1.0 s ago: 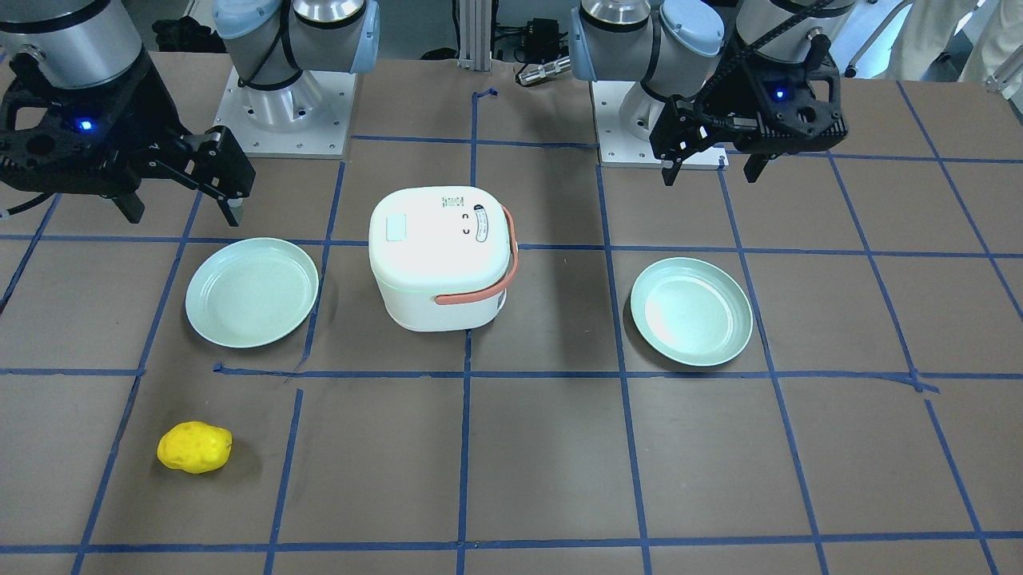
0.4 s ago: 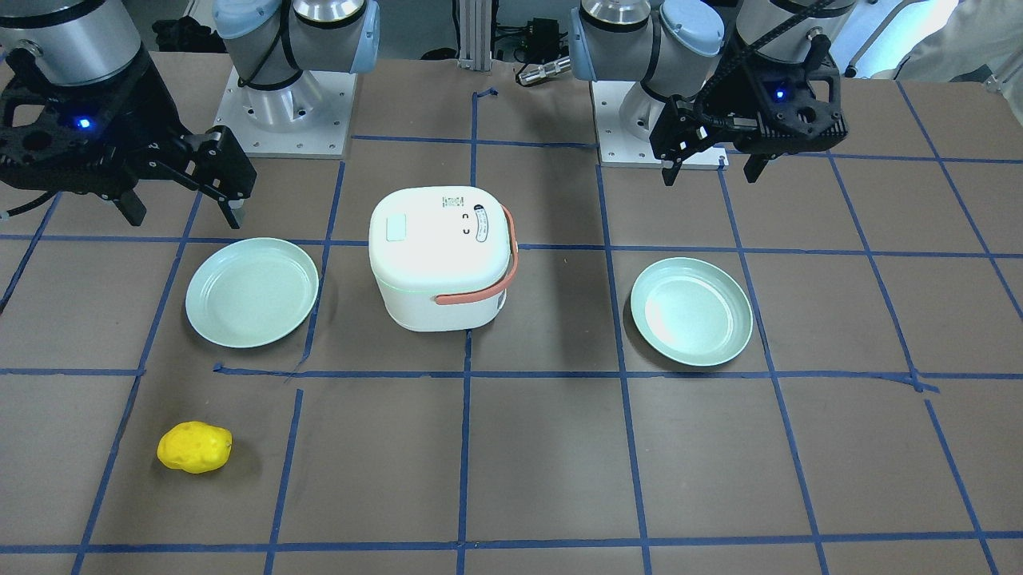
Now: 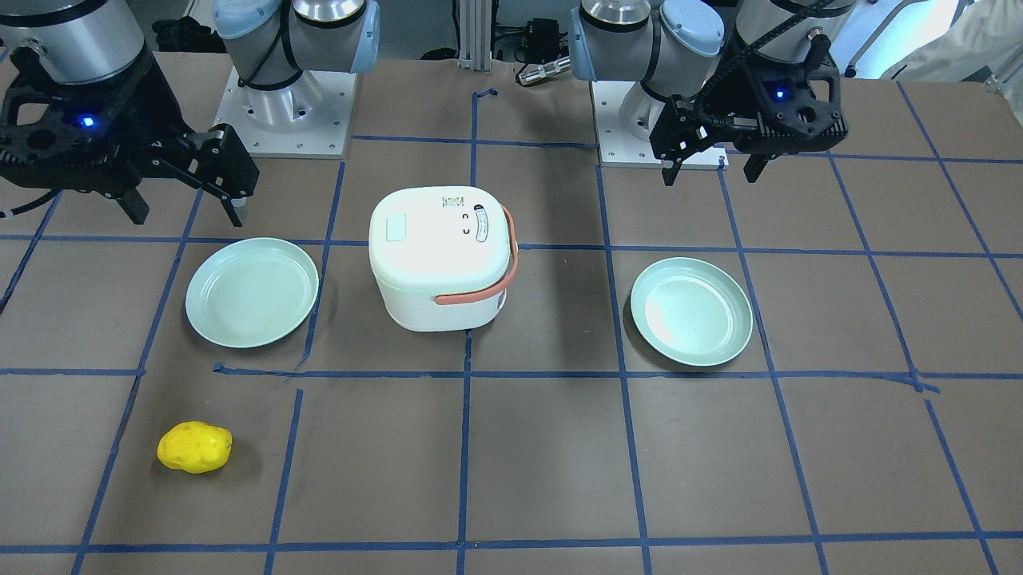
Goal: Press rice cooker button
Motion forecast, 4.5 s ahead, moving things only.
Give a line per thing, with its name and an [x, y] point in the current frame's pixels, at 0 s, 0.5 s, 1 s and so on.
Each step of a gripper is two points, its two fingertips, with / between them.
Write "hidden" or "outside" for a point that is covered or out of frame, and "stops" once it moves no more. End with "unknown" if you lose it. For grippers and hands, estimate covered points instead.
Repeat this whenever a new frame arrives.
robot's right gripper: [238, 220]/[147, 216] [239, 219]/[149, 215] [276, 214]/[205, 214] [344, 208]/[341, 208] [380, 223]/[380, 223] [392, 235]/[392, 235] [393, 236]/[392, 236] [390, 237]/[355, 237] [297, 225]/[213, 221] [212, 226]/[121, 217]

